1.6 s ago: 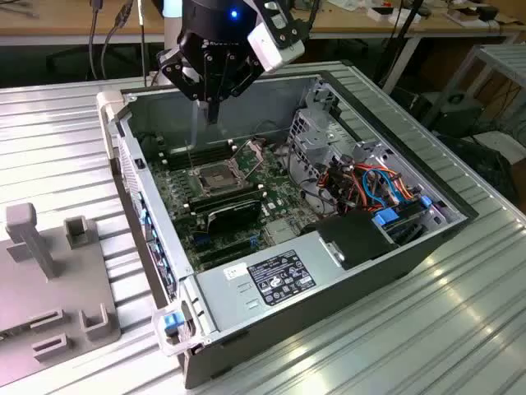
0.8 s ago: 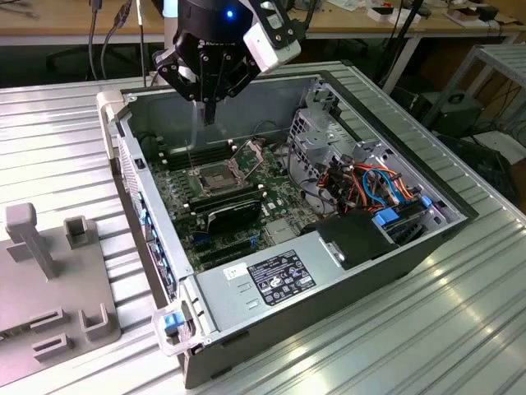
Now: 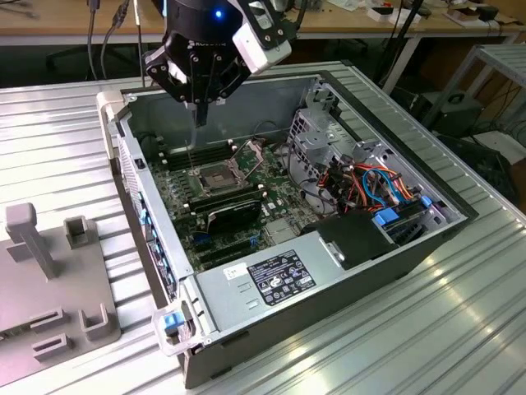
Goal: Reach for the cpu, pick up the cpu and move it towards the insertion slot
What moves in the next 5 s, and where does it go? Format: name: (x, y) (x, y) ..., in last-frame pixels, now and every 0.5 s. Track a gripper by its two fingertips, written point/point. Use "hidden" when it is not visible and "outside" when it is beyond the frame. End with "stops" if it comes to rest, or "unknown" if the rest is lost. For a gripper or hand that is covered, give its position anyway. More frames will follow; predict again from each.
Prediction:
gripper: (199, 121)/(199, 121) (195, 122)/(195, 122) (192, 122)/(192, 122) (190, 123)/(189, 123) (186, 123)/(186, 123) (183, 124)/(182, 124) (180, 124)/(180, 124) (177, 125)/(176, 125) (173, 125)/(172, 125) (170, 126)/(169, 126) (166, 127)/(165, 127)

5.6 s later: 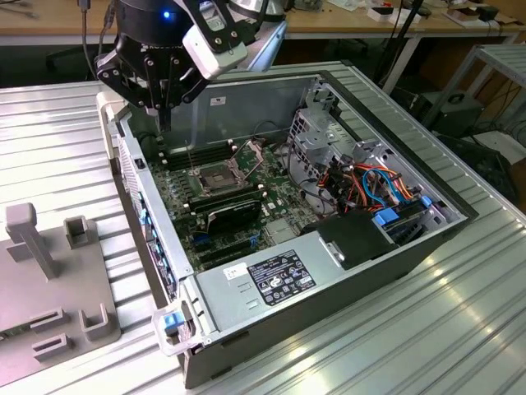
gripper: (162, 127)/(161, 127) (159, 128)/(158, 128) (155, 128)/(155, 128) (152, 129)/(151, 129) (148, 130)/(147, 130) (143, 130)/(142, 130) (139, 131)/(139, 131) (136, 132)/(135, 132) (132, 132)/(132, 132) (128, 133)/(127, 133) (124, 133)/(124, 133)

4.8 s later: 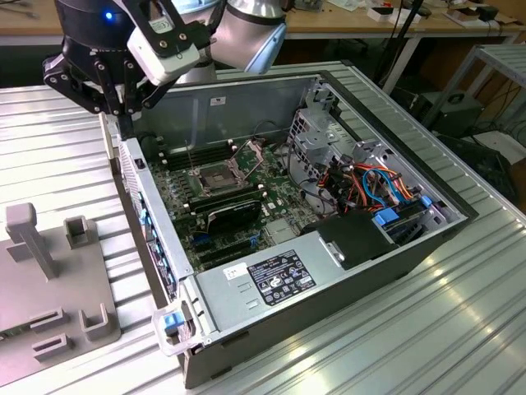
gripper: (126, 133)/(125, 133) (115, 135)/(114, 135) (109, 136)/(109, 136) (105, 137)/(104, 137) (99, 137)/(99, 138) (94, 138)/(94, 138) (90, 139)/(89, 139) (85, 140)/(84, 140) (78, 141)/(78, 141) (74, 142)/(73, 142) (68, 143)/(67, 143)

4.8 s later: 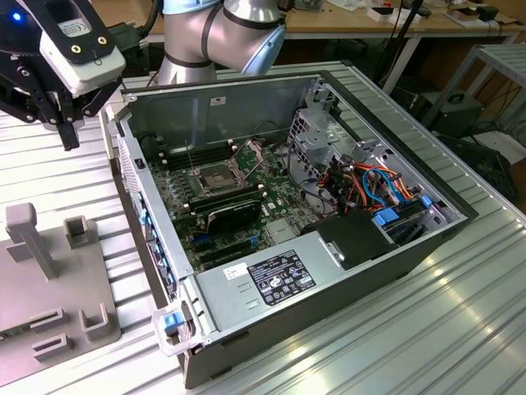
gripper: (70, 142)/(69, 142) (65, 143)/(64, 143) (58, 144)/(58, 144) (53, 145)/(52, 145) (47, 146)/(47, 146) (39, 147)/(39, 147) (34, 148)/(34, 148) (34, 148)/(33, 148) (32, 148)/(32, 149) (28, 149)/(27, 149) (22, 150)/(21, 150)

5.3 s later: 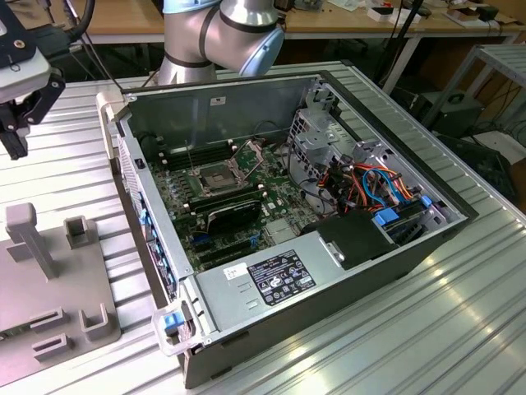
gripper: (18, 151)/(17, 151) (12, 152)/(11, 152) (5, 153)/(4, 153) outside outside outside outside outside outside outside outside

